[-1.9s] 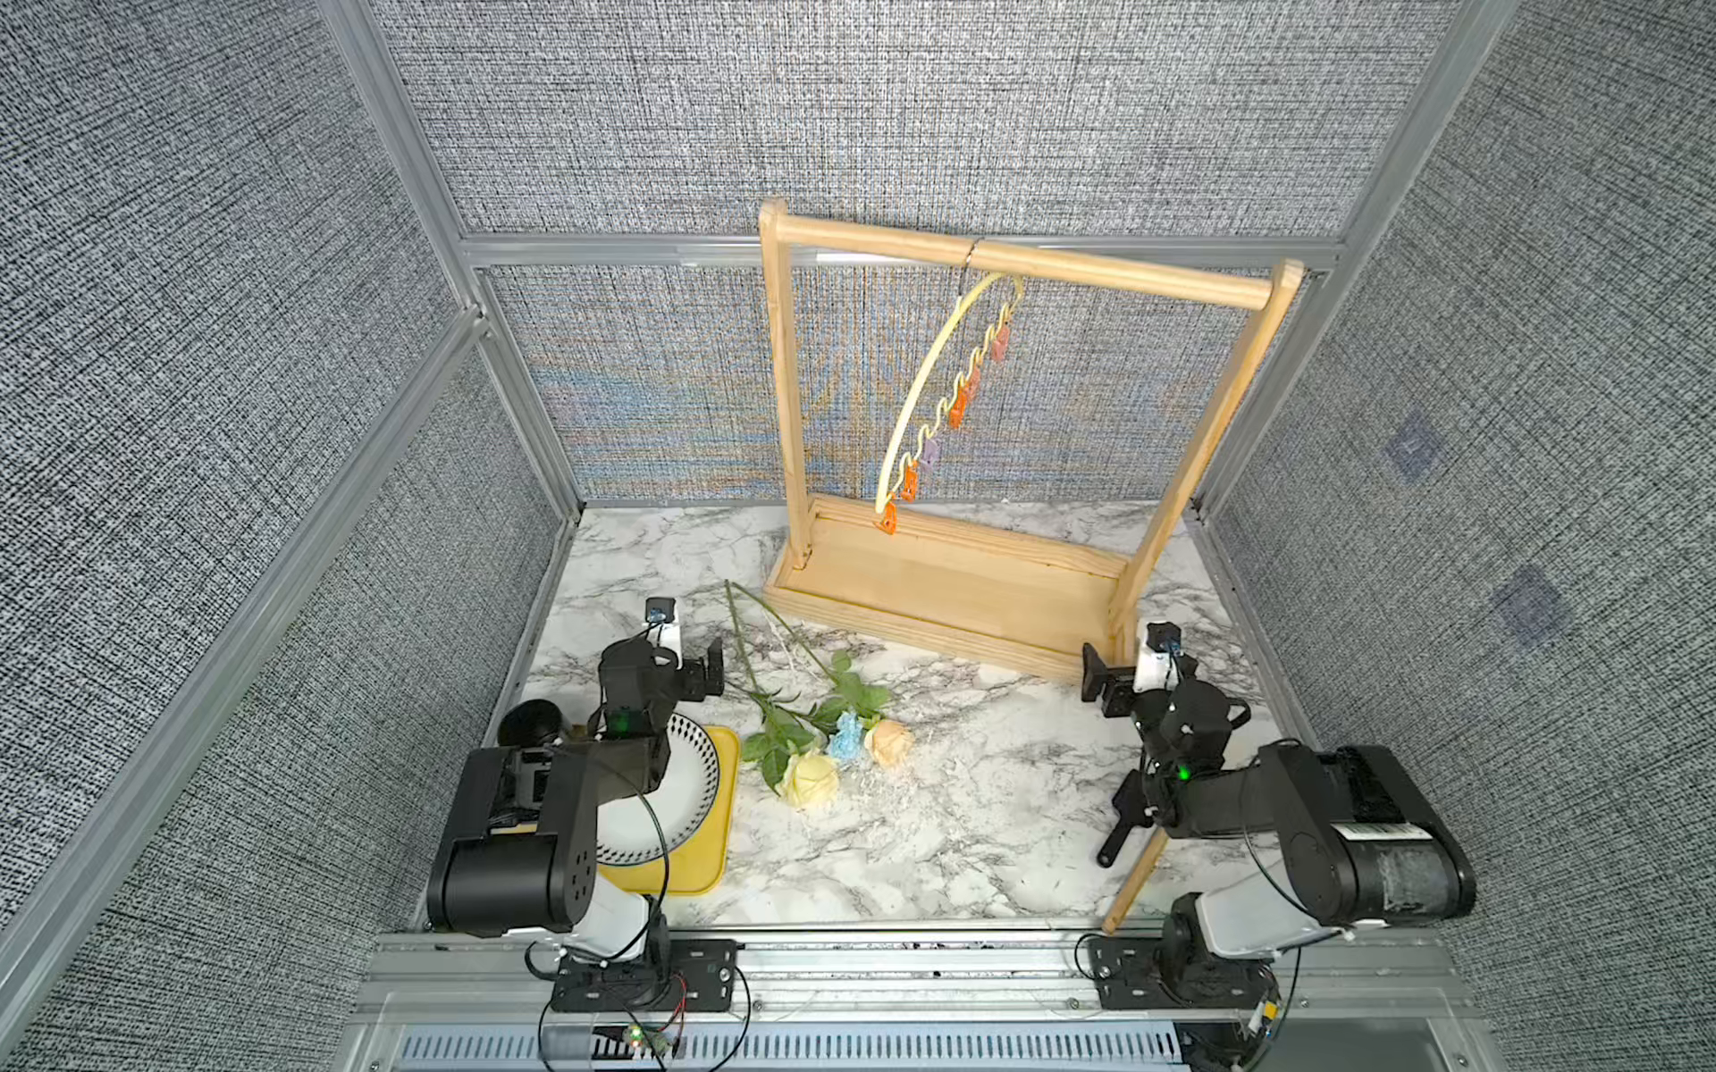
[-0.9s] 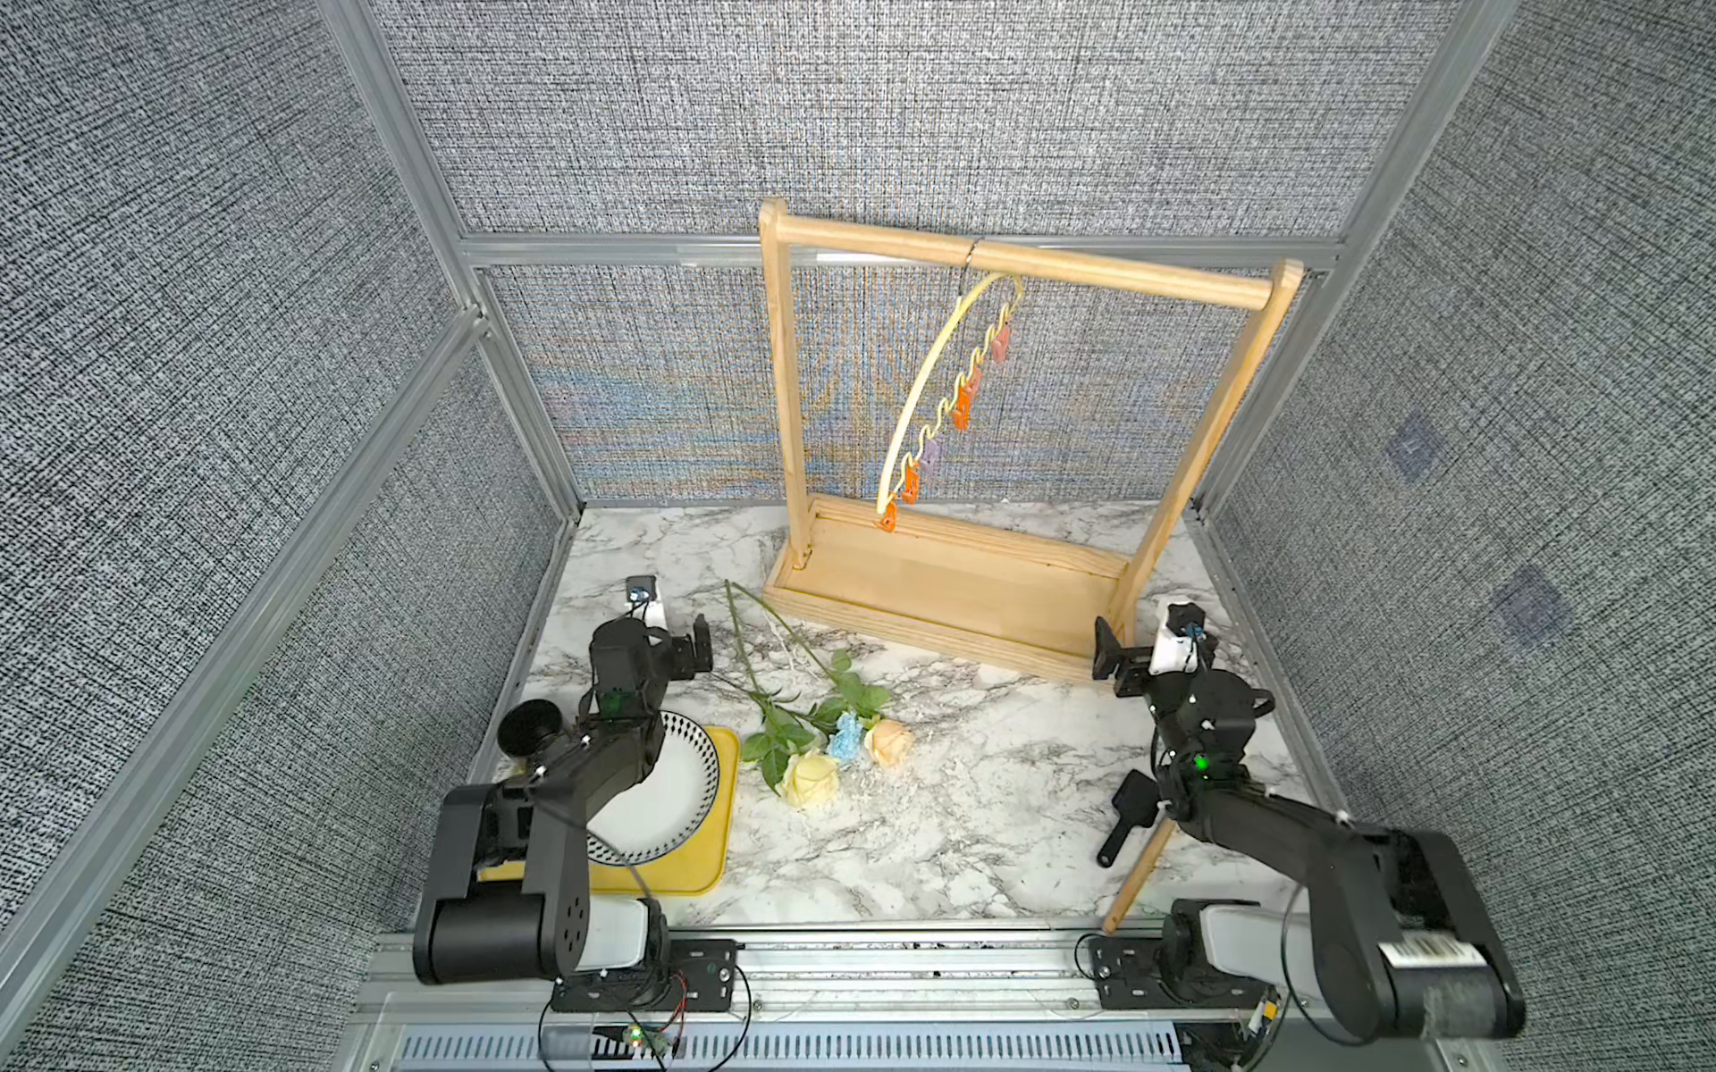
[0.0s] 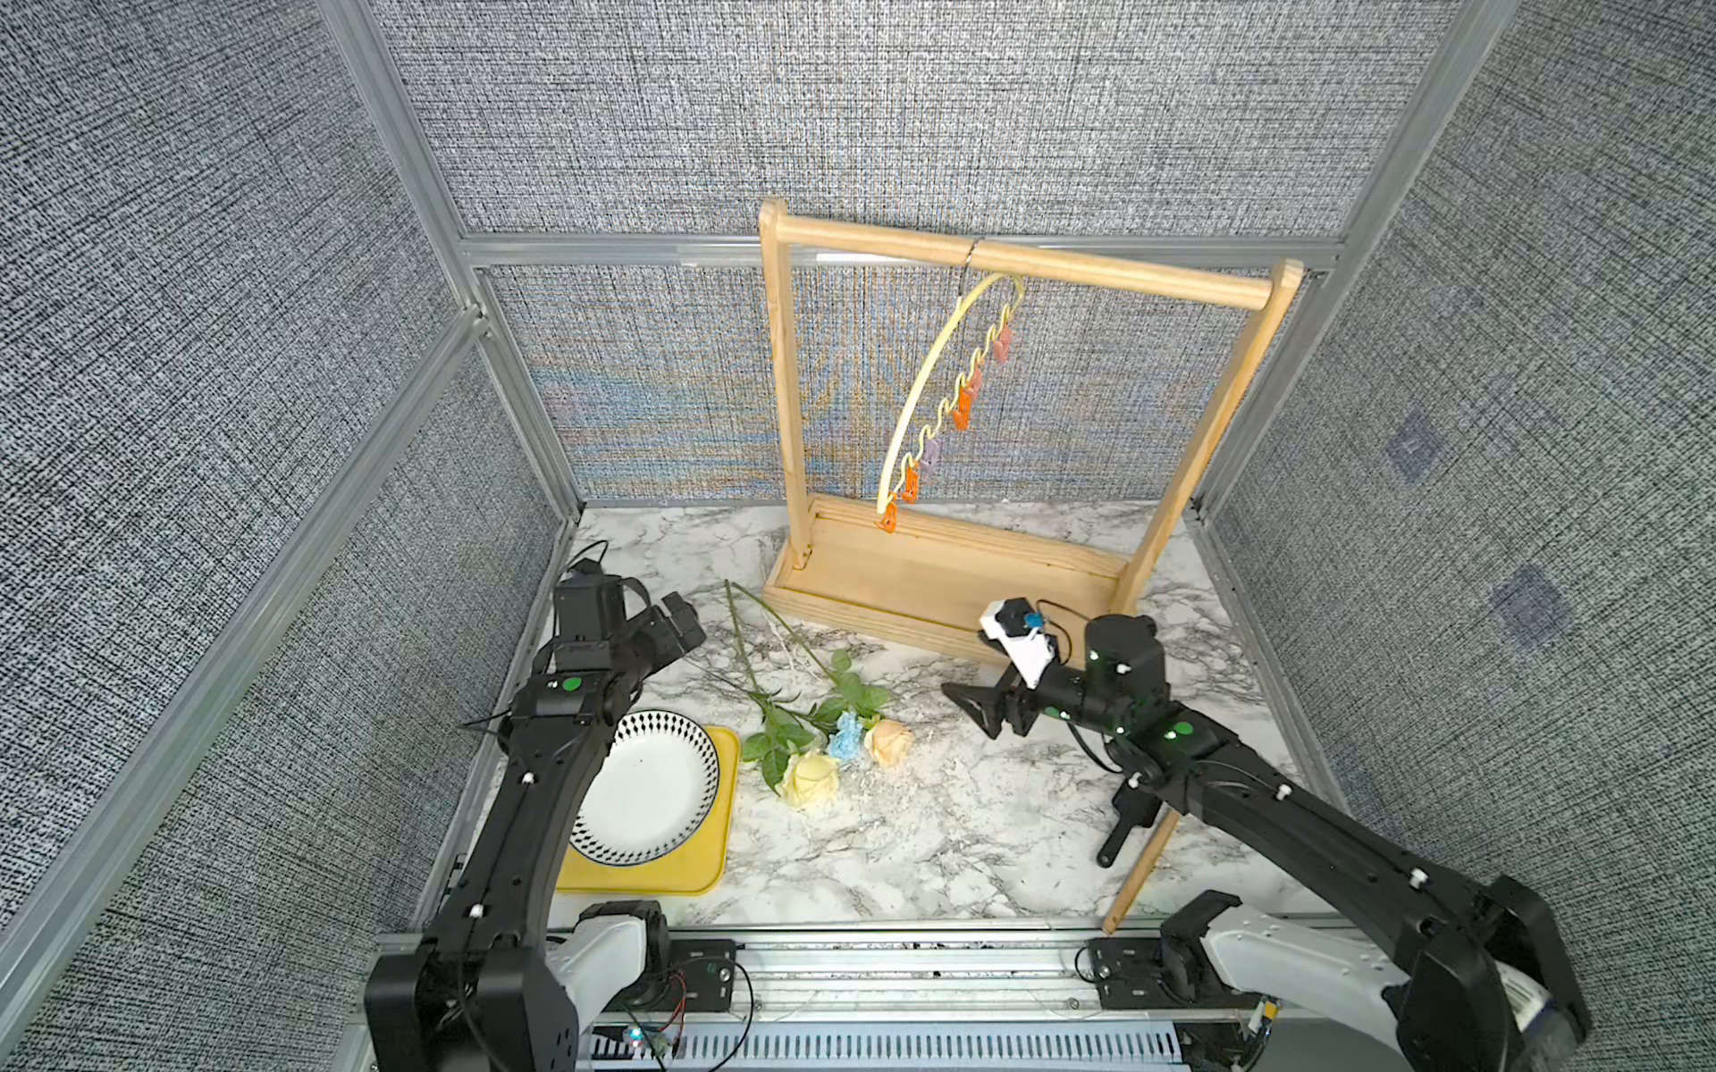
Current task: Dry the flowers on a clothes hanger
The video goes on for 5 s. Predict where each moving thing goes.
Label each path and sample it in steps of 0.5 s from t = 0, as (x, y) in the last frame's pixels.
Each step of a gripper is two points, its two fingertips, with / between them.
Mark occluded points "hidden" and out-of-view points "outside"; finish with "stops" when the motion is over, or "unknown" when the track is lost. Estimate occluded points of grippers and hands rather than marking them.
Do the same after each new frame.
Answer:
peach rose: (842, 689) (842, 689) (842, 691) (823, 700) (820, 694) (826, 635) (838, 578) (848, 543) (856, 540) (864, 539) (873, 540)
robot's left gripper: (637, 647)/(696, 611) (752, 643)/(785, 622) (789, 649)/(809, 638) (791, 642)/(795, 640) (788, 604)/(791, 602) (803, 542)/(806, 541) (825, 490)/(828, 490) (832, 471)/(835, 471) stops
robot's right gripper: (944, 685)/(979, 637) (930, 703)/(966, 654) (947, 686)/(984, 649) (942, 680)/(977, 646) (906, 686)/(933, 644) (916, 618)/(961, 572) (888, 555)/(917, 518) (876, 527)/(895, 500) (873, 519)/(882, 507) (868, 512)/(878, 501) (860, 492)/(870, 482)

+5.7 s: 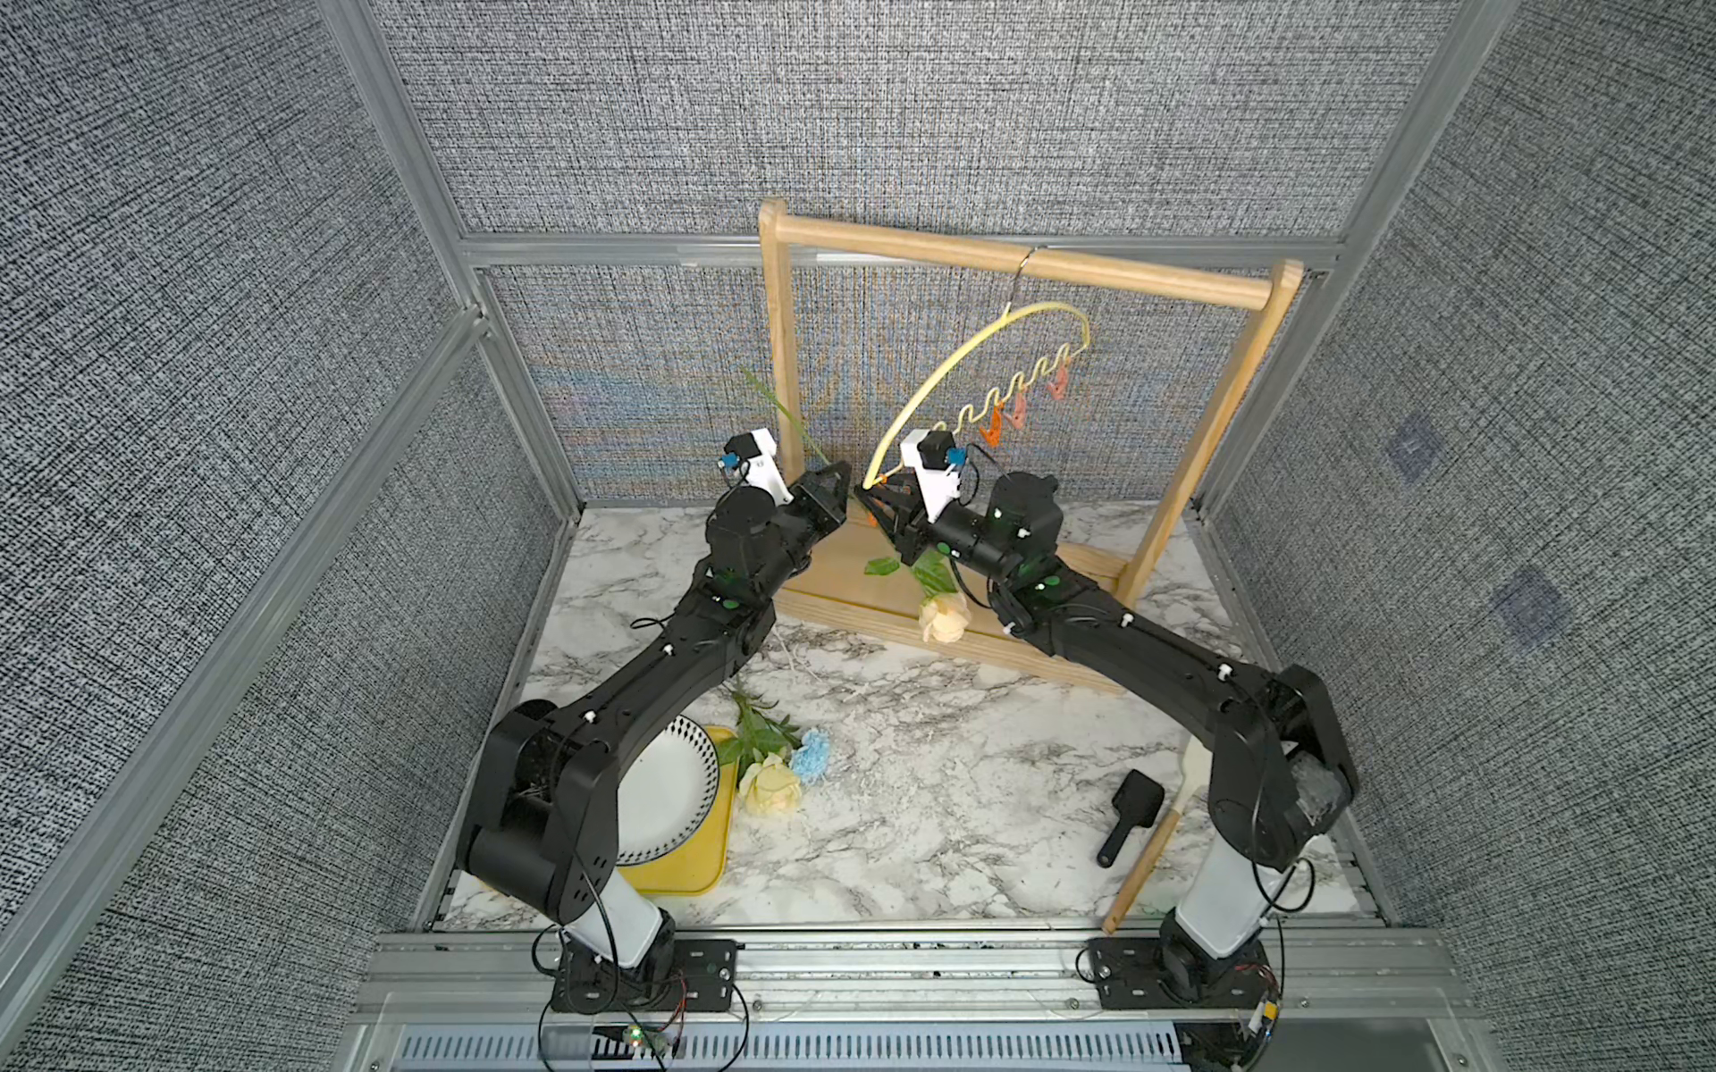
yellow clothes hanger with clips: (976, 391) (979, 390) (982, 389) (984, 389) (995, 390) (1007, 393) (1013, 400) stops
peach rose: (885, 541) (886, 543) (887, 544) (885, 542) (902, 544) (922, 547) (944, 550) (956, 553) (965, 558) stops
robot's left gripper: (845, 468)/(847, 466) (846, 471)/(848, 469) (846, 471)/(848, 469) (843, 472)/(850, 466) (822, 478)/(861, 450) (792, 481)/(844, 461) (766, 503)/(826, 489) (760, 507)/(823, 496) (749, 543)/(814, 531) (724, 629)/(785, 613) (721, 666)/(760, 656)
robot's right gripper: (857, 488)/(867, 478) (856, 491)/(865, 481) (853, 495)/(867, 481) (850, 500)/(874, 475) (857, 518)/(887, 485) (878, 529)/(913, 497) (903, 539)/(947, 505) (926, 547)/(970, 511) (963, 567)/(1008, 524) (984, 640)/(1014, 585) (975, 693)/(994, 636)

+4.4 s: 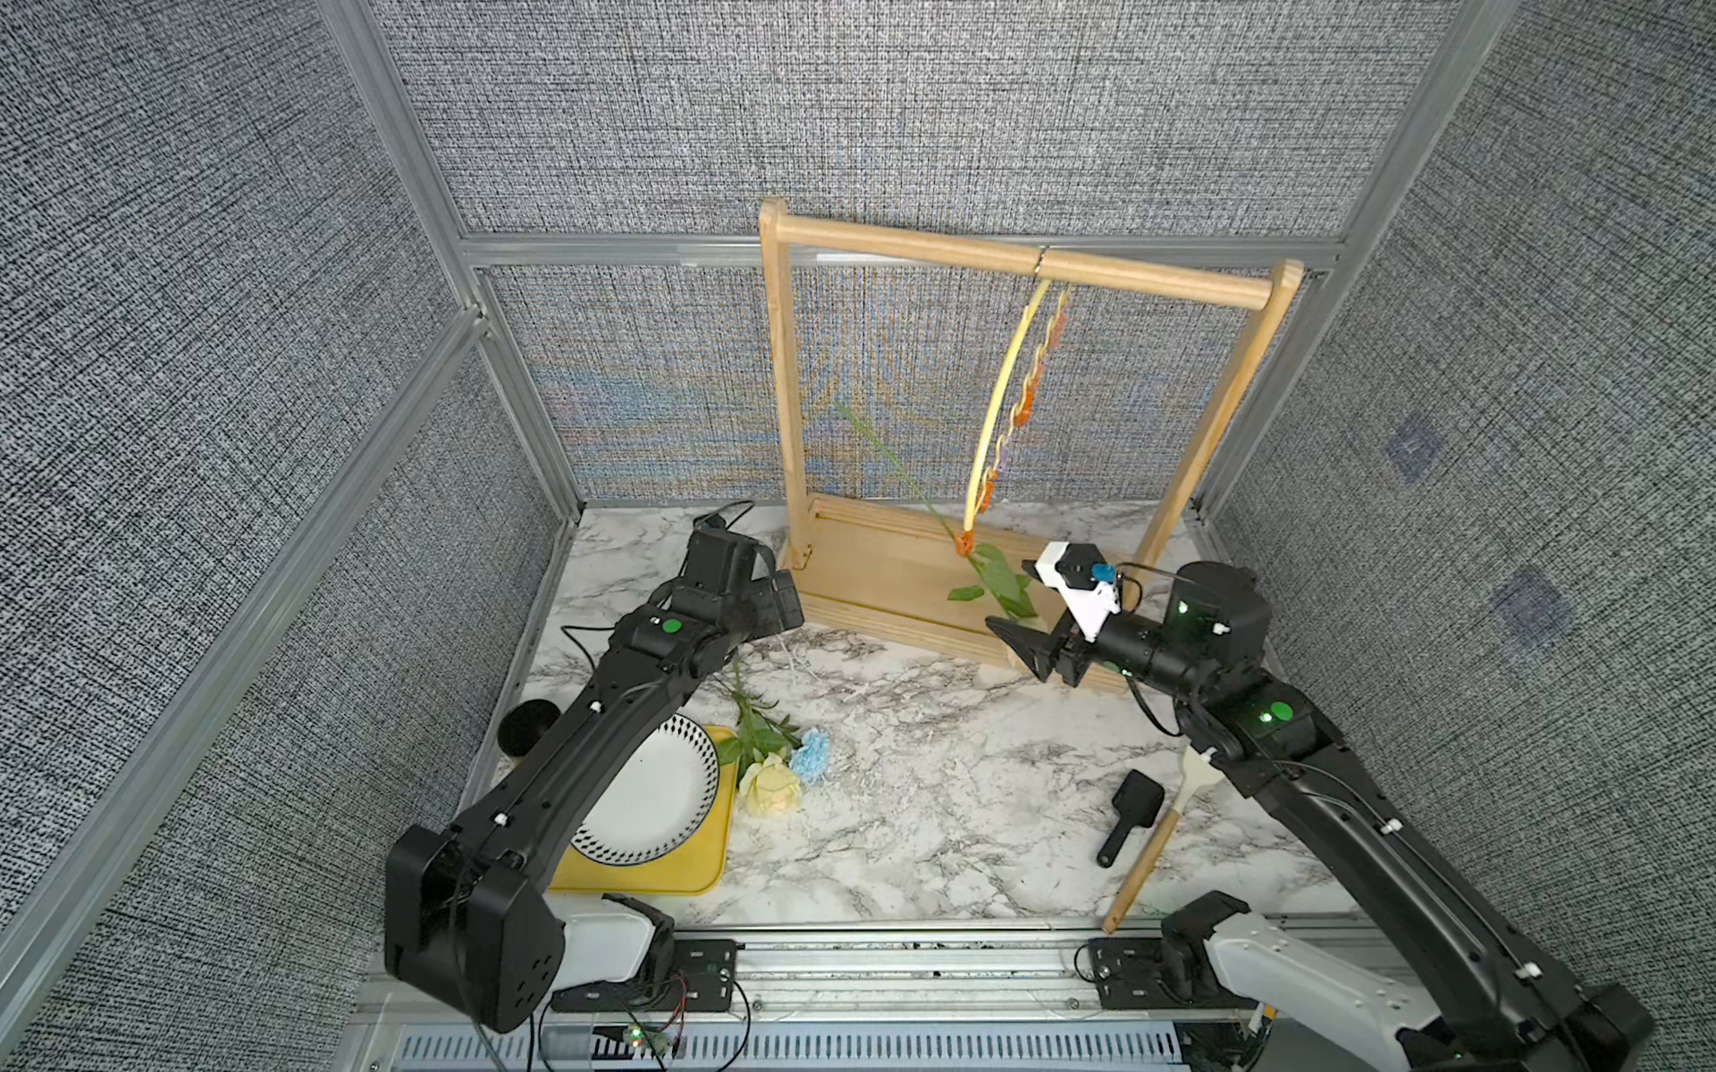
pale yellow rose: (756, 732) (756, 732) (756, 732) (756, 732) (758, 735) (761, 740) (759, 740) (754, 742) (756, 742) (783, 748) (810, 667)
robot's left gripper: (724, 611)/(790, 592) (707, 674)/(752, 660) (718, 665)/(747, 660) (729, 640)/(749, 637) (733, 635)/(739, 634) (713, 643)/(748, 638) (723, 658)/(744, 656) (727, 651)/(731, 651) (718, 633)/(722, 632) (731, 630)/(734, 628) (765, 558)/(768, 558)
robot's right gripper: (987, 619)/(1022, 568) (977, 689)/(997, 632) (975, 693)/(996, 636) (973, 688)/(995, 633) (969, 687)/(990, 634) (966, 683)/(988, 630) (967, 681)/(990, 628) (972, 674)/(998, 623) (986, 649)/(1015, 604) (1032, 596)/(1062, 565) (1042, 511)/(1076, 480)

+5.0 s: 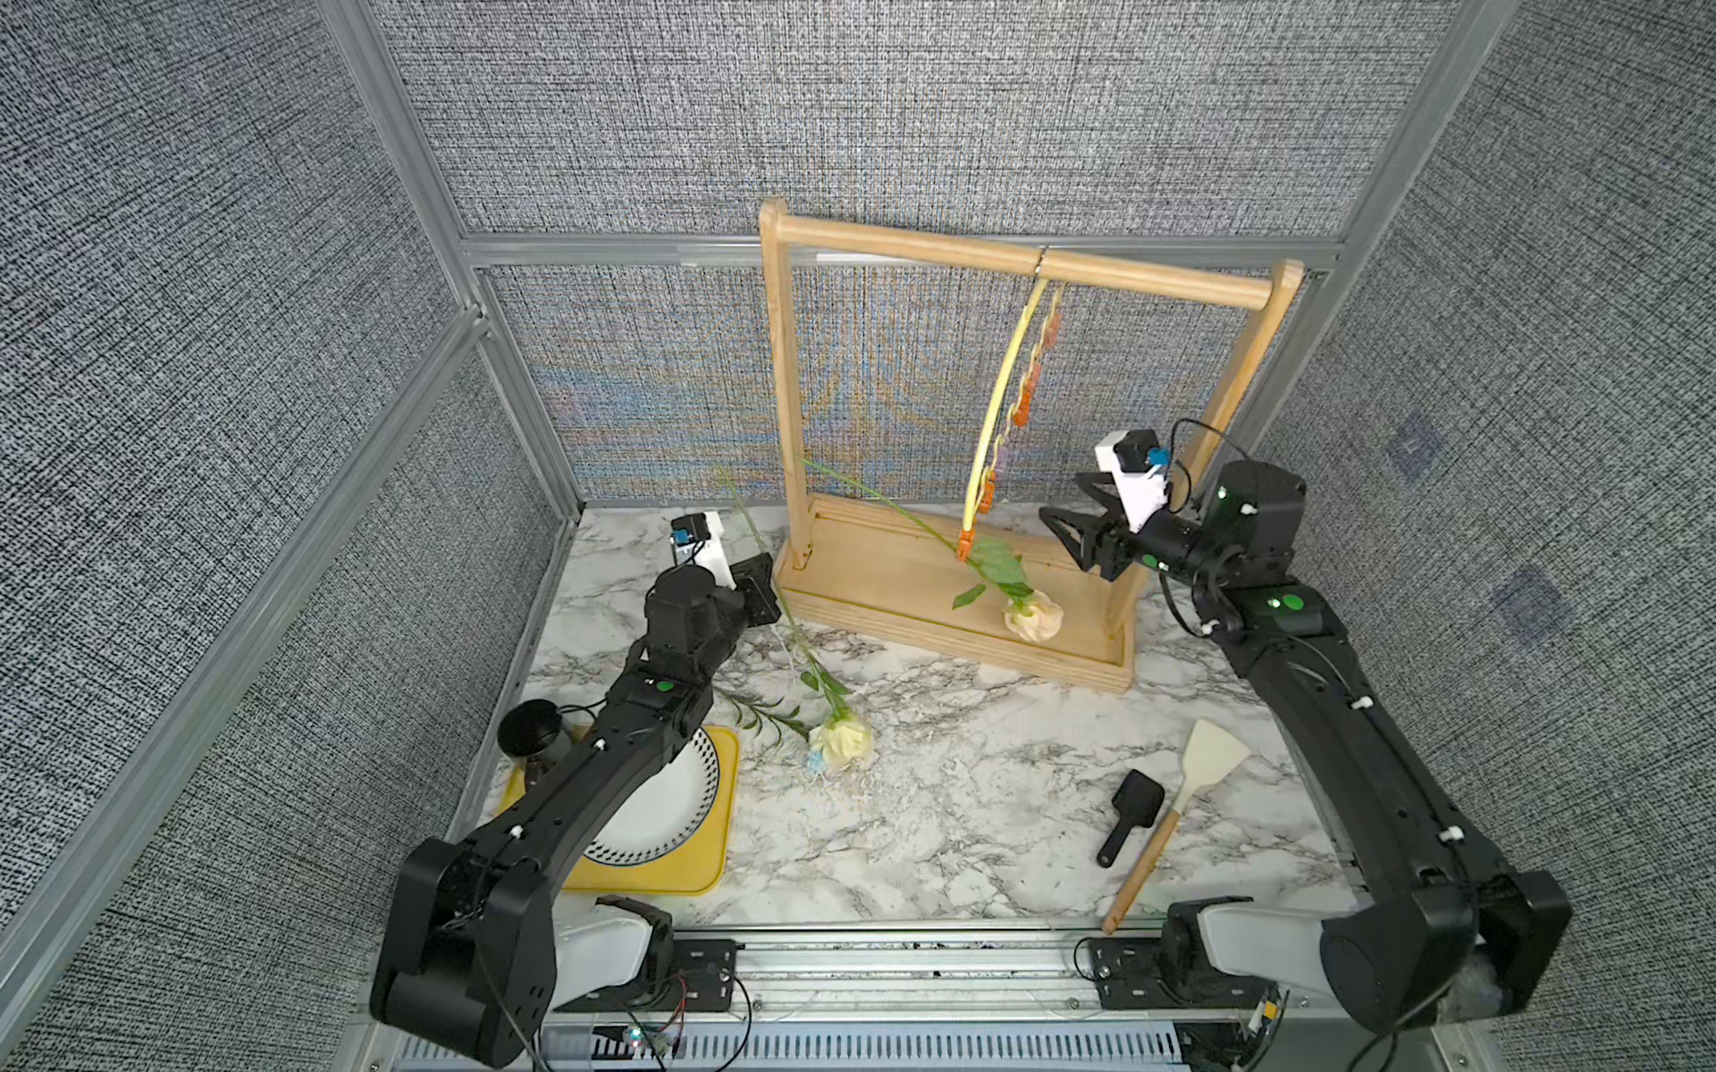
pale yellow rose: (810, 667) (831, 579) (847, 559) (863, 555) (892, 542) (920, 532) (944, 539) (963, 544) (987, 552) stops
robot's left gripper: (765, 559)/(768, 558) (781, 483)/(785, 483) (811, 470)/(814, 469) (811, 479)/(814, 479) (833, 461)/(835, 461) (866, 459)/(869, 458) (887, 463)/(889, 463) (912, 464)/(914, 463) (933, 469)/(935, 468) (931, 474)/(933, 473) (945, 471)/(947, 471)
robot's right gripper: (1042, 511)/(1076, 480) (1033, 489)/(1060, 459) (1018, 495)/(1040, 466) (1006, 501)/(1026, 471) (1004, 509)/(1019, 482) (989, 508)/(1004, 480) (976, 514)/(989, 484) (976, 496)/(981, 483) stops

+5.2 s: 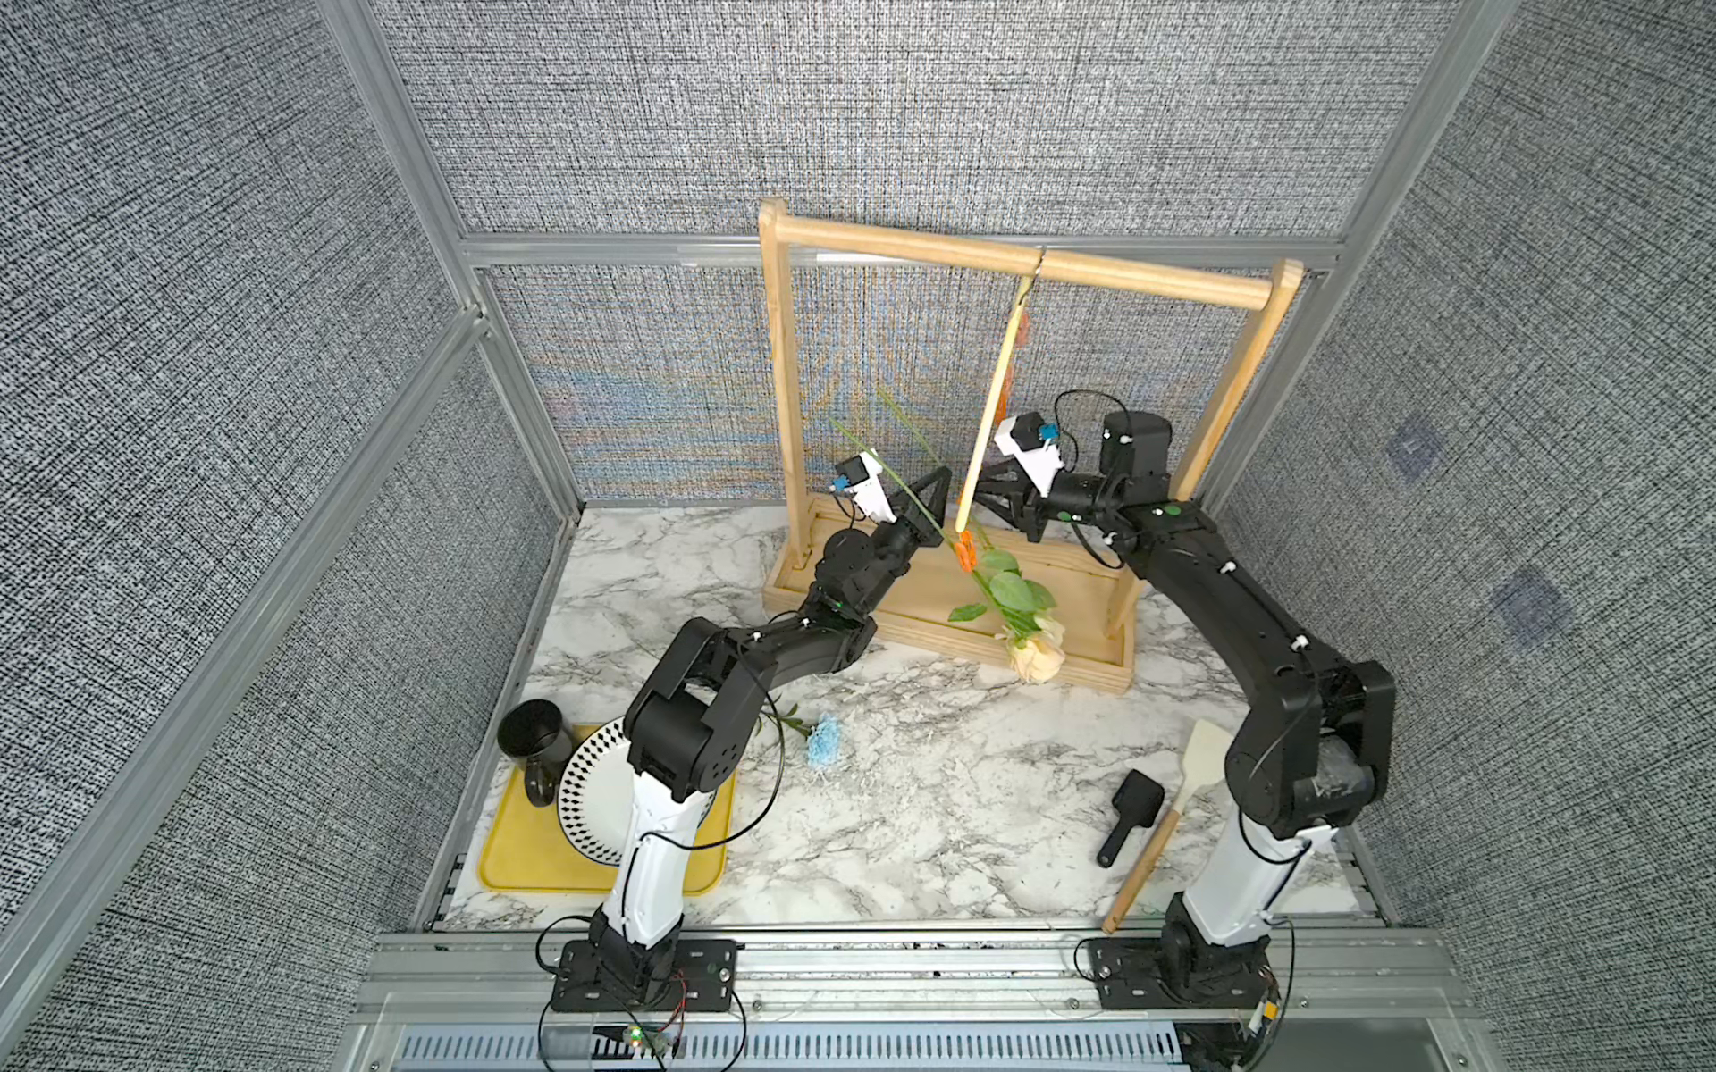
peach rose: (989, 582) (989, 582) (990, 582) (992, 584) (988, 583) (962, 571) (951, 566) (945, 562) (934, 557) stops
pale yellow rose: (1000, 560) (1000, 560) (1001, 559) (1002, 558) (1001, 557) (988, 551) (979, 549) (973, 549) stops
robot's left gripper: (947, 471)/(949, 471) (947, 471)/(949, 471) (947, 469)/(949, 469) (946, 469)/(948, 468) (939, 473)/(946, 472) (920, 475)/(934, 472) (883, 480)/(903, 475) (848, 490)/(877, 480) (811, 536)/(851, 521) (715, 609)/(770, 582) (686, 703)/(730, 675)
robot's right gripper: (966, 491)/(972, 478) (965, 491)/(972, 478) (964, 492)/(972, 476) (965, 492)/(976, 474) (966, 503)/(981, 479) (974, 504)/(991, 479) (984, 512)/(1002, 485) (999, 514)/(1020, 485) (1028, 544)/(1053, 509) (991, 628)/(1003, 575) (926, 693)/(928, 639)

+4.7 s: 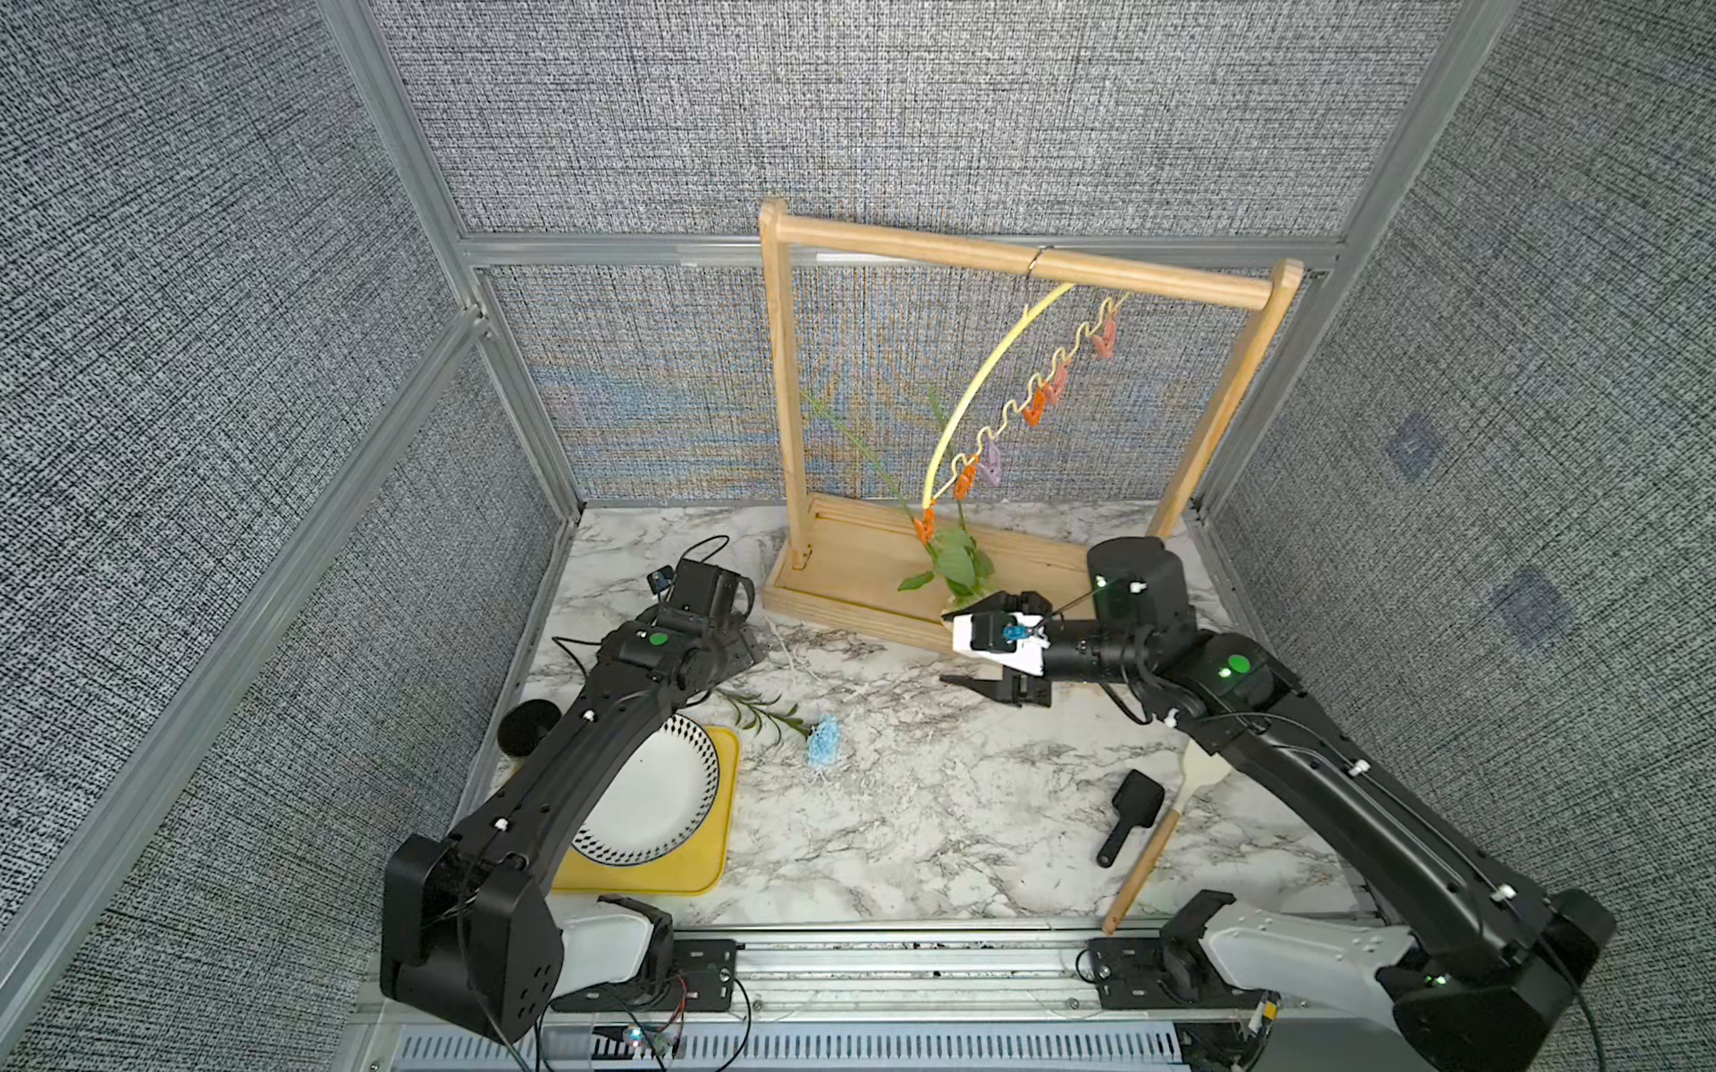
blue carnation: (783, 721) (783, 721) (783, 721) (783, 721) (791, 723) (804, 710) (819, 700) (827, 703) (828, 698) (837, 697) (843, 697)
robot's left gripper: (689, 671)/(742, 644) (692, 698)/(725, 674) (697, 698)/(723, 679) (707, 694)/(714, 689) (707, 676)/(709, 674) (754, 618)/(756, 617) (772, 595)/(774, 594) (786, 596)/(788, 596) (769, 591)/(798, 577) (777, 573)/(795, 569) (787, 585)/(800, 583)
robot's right gripper: (943, 676)/(946, 619) (927, 694)/(931, 640) (939, 680)/(947, 626) (940, 672)/(950, 619) (957, 650)/(974, 600) (927, 671)/(940, 622) (811, 674)/(834, 641) (800, 675)/(812, 660) (805, 667)/(806, 665) stops

